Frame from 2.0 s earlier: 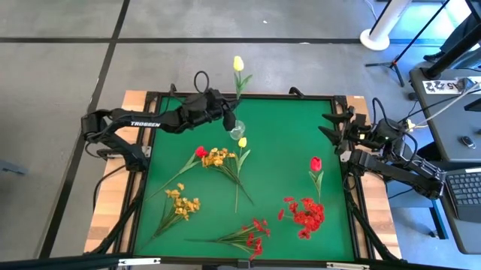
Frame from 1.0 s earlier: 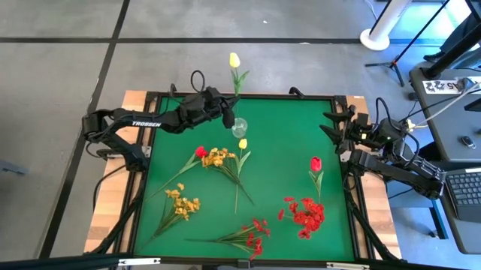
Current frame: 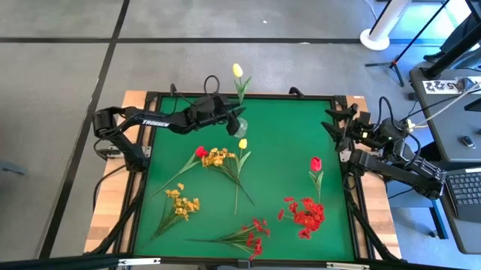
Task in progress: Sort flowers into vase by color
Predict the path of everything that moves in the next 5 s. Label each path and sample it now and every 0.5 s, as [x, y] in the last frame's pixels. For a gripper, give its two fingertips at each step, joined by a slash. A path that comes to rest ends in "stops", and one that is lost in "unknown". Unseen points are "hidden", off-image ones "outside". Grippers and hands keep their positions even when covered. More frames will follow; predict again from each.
yellow flower bunch: [223, 166] [223, 166] [223, 166] [223, 166] [223, 166] [227, 161] [233, 155] [239, 141] [243, 114] [247, 86] [246, 83]
robot's left gripper: [243, 104]/[246, 109] [239, 102]/[244, 110] [230, 122]/[236, 129] [227, 168]/[234, 171] [225, 181]/[233, 182] [231, 169]/[239, 168] [234, 166]/[236, 166] [245, 161]/[245, 161] [235, 129]/[235, 129] [247, 93]/[247, 93] [246, 99]/[246, 99]

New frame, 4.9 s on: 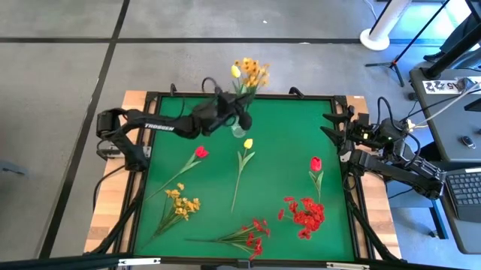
yellow flower bunch: [250, 83] [232, 85] [237, 89] [245, 102] [255, 110] stops
red tulip: [185, 168] [185, 168] [185, 168] [185, 168] [185, 168] [185, 168] [185, 168] [185, 168] [185, 167] [184, 162] [205, 133]
robot's left gripper: [251, 94]/[251, 94] [235, 96]/[235, 96] [240, 102]/[240, 102] [244, 112]/[246, 114] [231, 109]/[238, 117] [212, 142]/[218, 149] [181, 165]/[188, 170] [176, 168]/[182, 173] [174, 169]/[181, 174] [179, 170]/[180, 171] [204, 141]/[204, 141]

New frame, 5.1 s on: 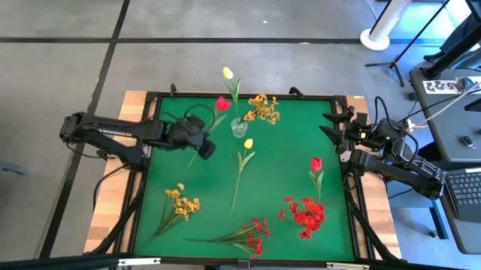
red tulip: [210, 126] [238, 112] [249, 103] [257, 99] [274, 102] [286, 105] [294, 106] [305, 106] [326, 113] [345, 121] [343, 129]
robot's left gripper: [209, 135]/[209, 135] [239, 122]/[239, 122] [255, 114]/[255, 114] [261, 114]/[261, 114] [273, 116]/[273, 116] [285, 115]/[285, 115] [285, 122]/[285, 122] [284, 124]/[284, 126] [276, 130]/[277, 136] [255, 137]/[256, 141] [238, 146]/[240, 148]
robot's right gripper: [320, 126]/[323, 115] [322, 127]/[323, 115] [309, 126]/[308, 114] [293, 121]/[292, 109] [282, 120]/[281, 108] [282, 133]/[278, 120] [279, 128]/[279, 127] [286, 128]/[286, 128] [314, 130]/[314, 130] [331, 147]/[331, 147] [337, 149]/[337, 149]

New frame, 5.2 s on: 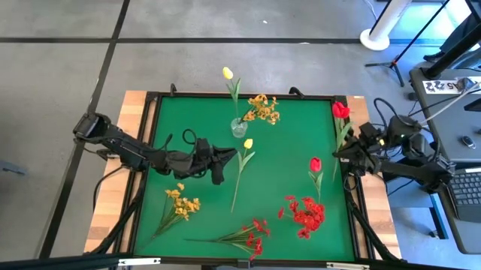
red tulip: [340, 133] [368, 132] [365, 129] [356, 120] [335, 124] [323, 142] [329, 156] [339, 164] [343, 174] [338, 191] [332, 194]
robot's left gripper: [236, 149]/[237, 151] [234, 148]/[235, 150] [234, 142]/[235, 144] [234, 140]/[235, 142] [234, 141]/[235, 142] stops
robot's right gripper: [334, 155]/[334, 155] [349, 154]/[349, 154] [349, 153]/[349, 153] [337, 142]/[336, 142] [322, 145]/[322, 145] [314, 169]/[314, 169] [323, 177]/[323, 177] [329, 182]/[329, 182] [332, 190]/[332, 189] [328, 208]/[328, 208] [322, 208]/[322, 208]

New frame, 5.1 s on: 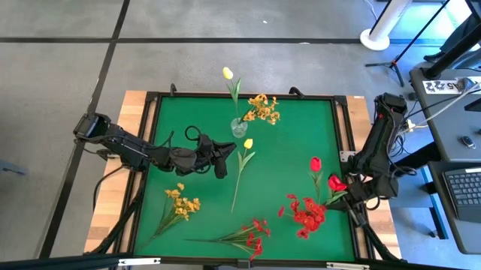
red tulip: [331, 195] [325, 187] [325, 182] [305, 175] [284, 168] [272, 164] stops
red tulip: [316, 179] [316, 179] [315, 178] [298, 174] [280, 170] [270, 168] stops
red flower bunch: [305, 214] [305, 215] [305, 215] [289, 199] [273, 182] [263, 172] stops
dark red glass vase: [313, 216] [313, 216] [313, 216] [307, 213] [301, 210] [297, 208] [298, 207] [298, 207] [298, 210] [305, 209] [309, 208]
robot's right gripper: [322, 208]/[322, 208] [322, 212]/[317, 202] [326, 213]/[319, 200] [324, 210]/[317, 197] [323, 208]/[317, 196] [311, 201]/[309, 190] [305, 201]/[304, 192] [295, 198]/[299, 188] [289, 204]/[292, 194] [291, 205]/[295, 195] [298, 202]/[300, 195]

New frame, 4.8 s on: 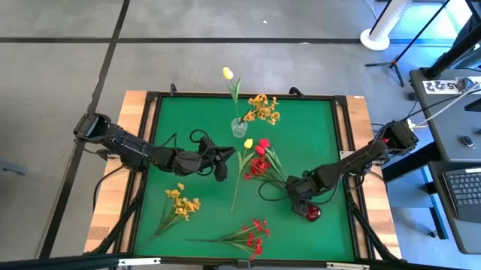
red tulip: [276, 163] [276, 162] [276, 162] [276, 162] [276, 162] [275, 162] [274, 162] [272, 162] [267, 159] [266, 153] [278, 142]
red tulip: [273, 167] [273, 167] [274, 167] [274, 167] [273, 167] [273, 167] [272, 167] [269, 167] [264, 164] [263, 158] [272, 150]
red flower bunch: [267, 173] [267, 173] [268, 173] [268, 173] [267, 173] [266, 173] [266, 173] [262, 171] [258, 166] [258, 159] [269, 153]
dark red glass vase: [308, 208] [309, 208] [310, 208] [310, 208] [310, 208] [309, 209] [310, 208] [300, 205] [293, 199] [290, 194] [289, 192]
robot's left gripper: [234, 149]/[235, 151] [234, 149]/[235, 151] [234, 151]/[235, 153] [233, 154]/[235, 156] [234, 156]/[235, 159] [234, 164]/[235, 167] [234, 168]/[235, 170] [234, 168]/[235, 170] [235, 168]/[235, 171] [234, 166]/[235, 168] [230, 157]/[230, 160]
robot's right gripper: [296, 203]/[299, 196] [295, 198]/[299, 187] [301, 198]/[307, 187] [302, 200]/[309, 190] [304, 203]/[313, 194] [297, 207]/[306, 200] [299, 203]/[304, 199] [288, 199]/[292, 196] [282, 193]/[285, 189] [281, 190]/[285, 186] [284, 185]/[288, 180]

